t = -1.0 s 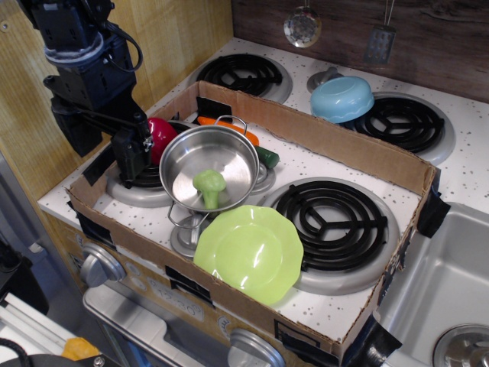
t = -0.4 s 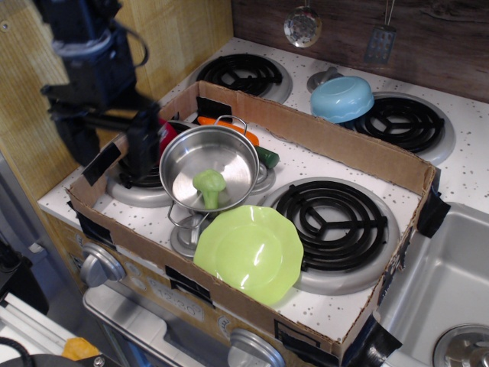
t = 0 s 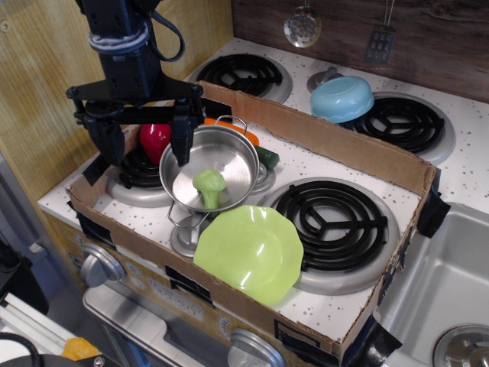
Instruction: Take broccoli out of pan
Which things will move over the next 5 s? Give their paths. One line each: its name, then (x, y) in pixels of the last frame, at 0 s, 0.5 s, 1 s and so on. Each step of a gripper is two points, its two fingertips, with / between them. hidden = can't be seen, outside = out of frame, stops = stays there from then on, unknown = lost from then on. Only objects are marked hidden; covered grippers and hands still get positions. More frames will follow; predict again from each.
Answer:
green toy broccoli: (209, 187) (209, 187) (209, 187) (209, 187) (209, 187) (207, 179) (198, 138) (257, 157) (306, 184) (319, 199) (332, 214)
black robot gripper: (116, 164)/(182, 165) (159, 171)/(221, 167) (173, 177)/(232, 173) (178, 183)/(236, 179) (184, 189)/(232, 185) (186, 186)/(225, 182) (175, 143)/(218, 143) (232, 165)/(277, 161) (282, 193)/(327, 188) (289, 196)/(342, 192) (296, 200)/(358, 195)

